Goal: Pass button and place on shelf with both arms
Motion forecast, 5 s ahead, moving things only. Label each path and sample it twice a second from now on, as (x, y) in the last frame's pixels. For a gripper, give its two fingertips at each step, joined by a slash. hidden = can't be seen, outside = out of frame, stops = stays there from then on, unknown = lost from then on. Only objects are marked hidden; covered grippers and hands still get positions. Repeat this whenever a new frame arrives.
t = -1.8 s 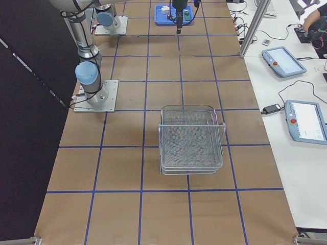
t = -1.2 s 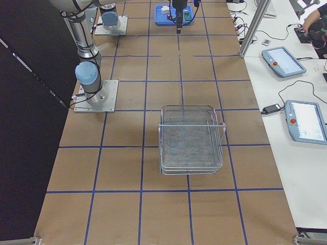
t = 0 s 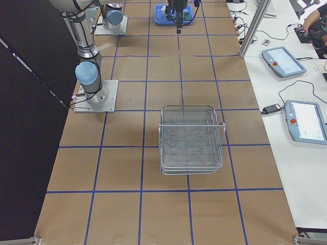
right gripper: (179, 34)/(179, 31) (179, 34)/(179, 31) (179, 34)/(179, 31) (179, 34)/(179, 31) (180, 35)/(180, 32) (182, 38)/(183, 35) (182, 33)/(182, 30) (180, 24)/(181, 21) (181, 19)/(182, 16) (180, 16)/(181, 13) (180, 13)/(181, 10)
left gripper: (169, 18)/(173, 18) (169, 18)/(173, 18) (170, 16)/(173, 16) (170, 12)/(174, 12) (171, 10)/(174, 10) outside outside outside outside outside outside

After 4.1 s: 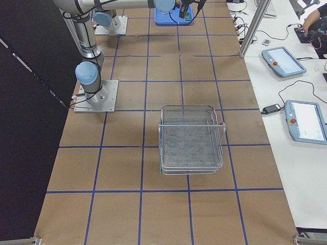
red-capped push button: hidden hidden hidden hidden (179, 11) (180, 21) (181, 43) (183, 81) (185, 110) (184, 118) (184, 118)
right gripper: (181, 18)/(182, 15) (180, 15)/(181, 12) (179, 12)/(181, 10) (180, 12)/(181, 10) (182, 13)/(182, 10) (184, 25)/(184, 22) (187, 48)/(187, 44) (189, 85)/(189, 81) (190, 115)/(190, 111) (190, 117)/(190, 113) (189, 91)/(190, 87)

